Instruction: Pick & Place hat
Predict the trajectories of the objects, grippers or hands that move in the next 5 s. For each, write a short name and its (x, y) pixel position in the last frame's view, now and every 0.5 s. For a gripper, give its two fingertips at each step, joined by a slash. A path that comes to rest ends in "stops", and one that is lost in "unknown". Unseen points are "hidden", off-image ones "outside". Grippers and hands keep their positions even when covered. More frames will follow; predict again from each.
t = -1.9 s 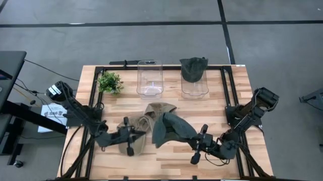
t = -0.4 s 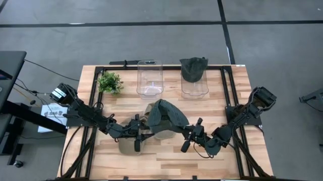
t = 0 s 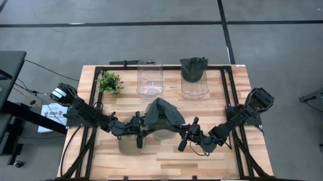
dark green cap: (165, 115) (164, 118) (163, 127) (161, 133) (160, 139) (160, 140) (161, 139) (161, 137) (164, 137) (167, 136) (167, 135)
robot's left gripper: (155, 125)/(156, 130) (156, 128)/(156, 129) (149, 134)/(149, 134) (145, 139)/(145, 139) (145, 139)/(145, 139) (145, 139)/(145, 139) (147, 138)/(147, 139) (148, 137)/(148, 140) stops
robot's right gripper: (174, 126)/(174, 125) (173, 129)/(175, 125) (178, 138)/(181, 129) (175, 140)/(178, 130) (167, 136)/(169, 128) (166, 129)/(168, 124) (166, 127)/(166, 127) (167, 126)/(167, 126) (167, 128)/(167, 128) (168, 127)/(168, 127) (167, 125)/(167, 125)

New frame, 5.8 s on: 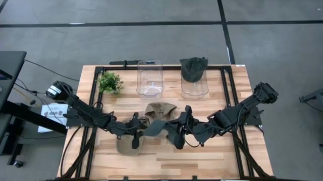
dark green cap: (166, 133) (163, 139) (157, 155) (149, 164) (148, 166) (150, 168) (149, 170) (148, 171) (150, 169) (153, 167) (153, 167)
robot's left gripper: (151, 129)/(151, 132) (151, 138)/(151, 138) (146, 149)/(146, 150) (136, 161)/(136, 161) (137, 161)/(136, 161) (138, 163)/(138, 163) (138, 167)/(138, 167) (137, 168)/(137, 168) (138, 168)/(137, 168) (142, 162)/(142, 163) (142, 165)/(142, 165)
robot's right gripper: (166, 123)/(166, 123) (166, 128)/(166, 127) (168, 145)/(168, 134) (175, 155)/(172, 147) (166, 161)/(163, 156) (168, 171)/(164, 164) (166, 174)/(161, 168) (165, 176)/(161, 169) (165, 178)/(160, 172) (164, 177)/(160, 171) (163, 175)/(160, 170)

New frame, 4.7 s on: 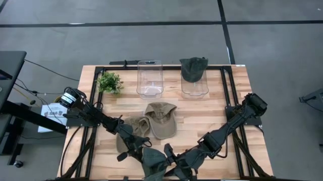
dark green cap: (154, 166) (153, 167) (154, 170) (161, 172) (170, 161) (174, 131) (179, 98) (194, 80) (195, 75) (192, 74) (192, 70)
robot's left gripper: (143, 163)/(142, 164) (142, 165)/(142, 165) (146, 161)/(144, 163) (143, 166)/(140, 168) (143, 165)/(140, 168) (146, 163)/(143, 165) (149, 157)/(147, 160) (153, 147)/(152, 149) (151, 137)/(150, 141) (144, 128)/(143, 132) (149, 114)/(148, 117)
robot's right gripper: (164, 176)/(160, 170) (161, 171)/(160, 170) (160, 169)/(160, 169) (167, 176)/(167, 176) (176, 165)/(176, 165) (175, 127)/(175, 127) (185, 91)/(185, 91) (203, 70)/(203, 70) (203, 67)/(203, 67) (197, 65)/(197, 65) (196, 62)/(196, 62)

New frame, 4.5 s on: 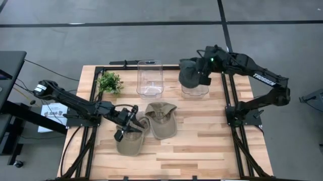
robot's left gripper: (144, 128)/(143, 132) (149, 114)/(148, 117) (149, 114)/(148, 118) (148, 119)/(147, 122) (147, 122)/(146, 125) stops
robot's right gripper: (197, 65)/(197, 65) (196, 62)/(196, 62) (193, 65)/(193, 65) (192, 64)/(192, 64) (192, 66)/(192, 66) (192, 67)/(192, 65) (192, 68)/(193, 60) (204, 54)/(208, 49) (212, 77)/(212, 76) (211, 77)/(211, 77) (209, 63)/(209, 63)

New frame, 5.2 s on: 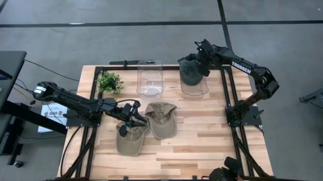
robot's left gripper: (147, 122)/(146, 125) (147, 122)/(146, 126) (147, 122)/(146, 126) (147, 122)/(146, 125) (146, 124)/(146, 127) (150, 133)/(148, 136) (155, 138)/(153, 141) stops
robot's right gripper: (207, 61)/(207, 61) (212, 53)/(212, 53) (217, 46)/(217, 46) (194, 74)/(194, 74) (184, 99)/(184, 99) (182, 110)/(182, 110) (181, 119)/(181, 119) (182, 118)/(182, 118) (183, 123)/(183, 123) (179, 125)/(179, 125) (178, 128)/(178, 125)

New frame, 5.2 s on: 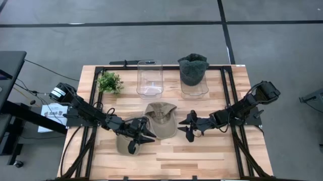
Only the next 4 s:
tan cap: (161, 120) (161, 120) (161, 120) (160, 120) (159, 120) (165, 120) (174, 113) (178, 107) (180, 103)
robot's right gripper: (178, 128)/(179, 123) (177, 126)/(179, 121) (175, 126)/(177, 122) (172, 125)/(174, 121) (172, 122)/(172, 122) (179, 120)/(179, 120) (190, 115)/(190, 115) (197, 110)/(197, 110) (196, 110)/(196, 110)

